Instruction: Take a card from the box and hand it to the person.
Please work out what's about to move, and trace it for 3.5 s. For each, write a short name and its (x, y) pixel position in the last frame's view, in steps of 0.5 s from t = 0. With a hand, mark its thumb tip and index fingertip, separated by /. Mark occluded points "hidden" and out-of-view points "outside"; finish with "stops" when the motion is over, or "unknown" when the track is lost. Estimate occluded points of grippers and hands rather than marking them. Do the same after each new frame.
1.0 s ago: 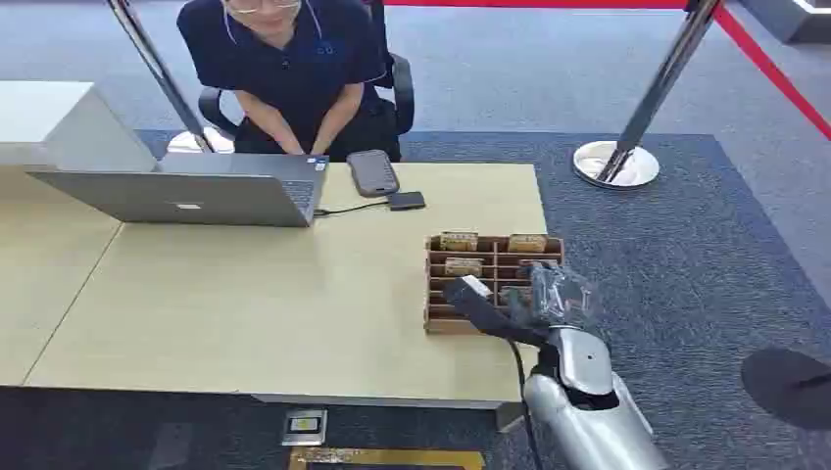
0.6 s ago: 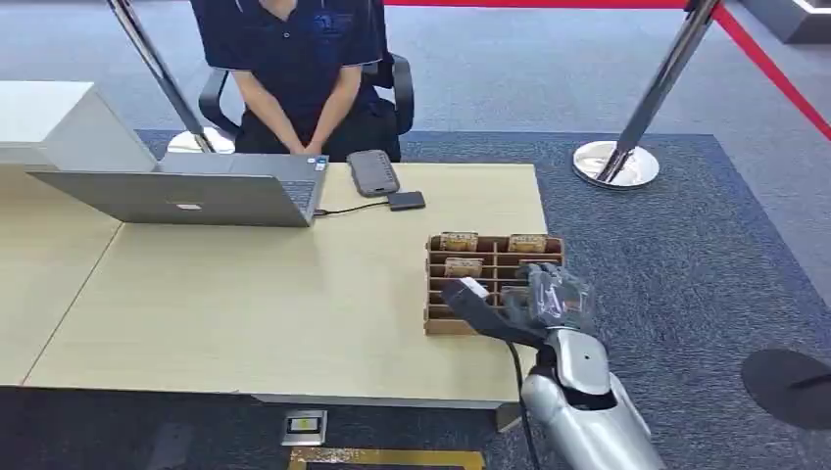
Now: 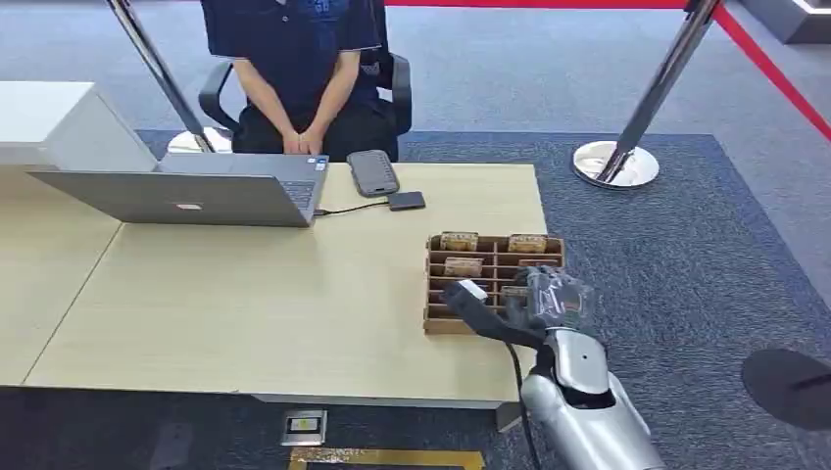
brown divided cardboard box: (495, 283) (506, 270) stops
robot hand: (512, 300)/(521, 275) (509, 292)/(517, 277) (512, 295)/(518, 280) (500, 277)/(505, 261) (461, 241)/(462, 225) (387, 206)/(384, 190) (374, 205)/(365, 176) (391, 208)/(378, 166)
human hand on the left: (303, 139)/(299, 154) (306, 153)/(301, 161) (305, 154)/(300, 161) (306, 137)/(302, 154) (313, 149)/(306, 159) (317, 152)/(310, 160) stops
human hand on the right: (303, 139)/(308, 154) (305, 153)/(309, 161) (308, 154)/(312, 161) (309, 130)/(313, 149) (334, 125)/(338, 143) (371, 167)/(377, 185) (384, 176)/(382, 191) (415, 166)/(432, 177)

